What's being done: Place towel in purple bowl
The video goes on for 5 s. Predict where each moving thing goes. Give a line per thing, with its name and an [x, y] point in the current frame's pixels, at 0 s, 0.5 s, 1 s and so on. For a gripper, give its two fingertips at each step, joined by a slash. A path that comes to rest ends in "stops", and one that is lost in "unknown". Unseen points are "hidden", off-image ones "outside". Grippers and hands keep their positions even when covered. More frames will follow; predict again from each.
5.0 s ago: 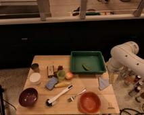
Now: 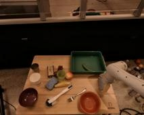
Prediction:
light blue towel: [103, 84] [103, 84] [103, 84] [103, 84] [104, 86] [105, 87] [105, 87] [104, 87] stops
robot's right gripper: [105, 92]/[101, 77] [105, 92]/[101, 78] [106, 92]/[102, 78] [105, 91]/[102, 80] [104, 86]/[103, 83] [102, 83]/[102, 81] [105, 89]/[100, 78] [107, 92]/[99, 78] [108, 92]/[100, 78] [109, 93]/[100, 80] [105, 89]/[102, 85]

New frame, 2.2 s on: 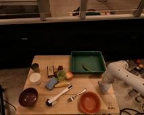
light blue towel: [105, 87] [105, 87] [105, 87] [103, 87] [103, 86] [103, 86] [103, 86] [103, 85] [104, 84] [102, 82] [98, 82]
robot's right gripper: [103, 84]/[103, 83] [103, 85]/[101, 79] [106, 91]/[100, 77] [107, 92]/[100, 78] [109, 92]/[100, 79] [107, 91]/[101, 82] [104, 88]/[103, 86] [104, 86]/[104, 85] [105, 84]/[104, 83] [105, 83]/[104, 82] [104, 81]/[104, 80]

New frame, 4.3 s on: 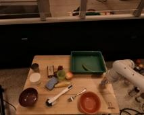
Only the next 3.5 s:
light blue towel: [104, 82] [100, 82] [96, 82] [92, 81] [88, 81] [85, 80] [81, 80] [77, 80]
robot's right gripper: [105, 83]/[105, 83] [105, 82]/[104, 81] [102, 80]/[102, 79] [96, 80]/[95, 79] [91, 80]/[90, 79] [86, 80]/[85, 79] [82, 80]/[81, 80] [78, 81]/[77, 80]

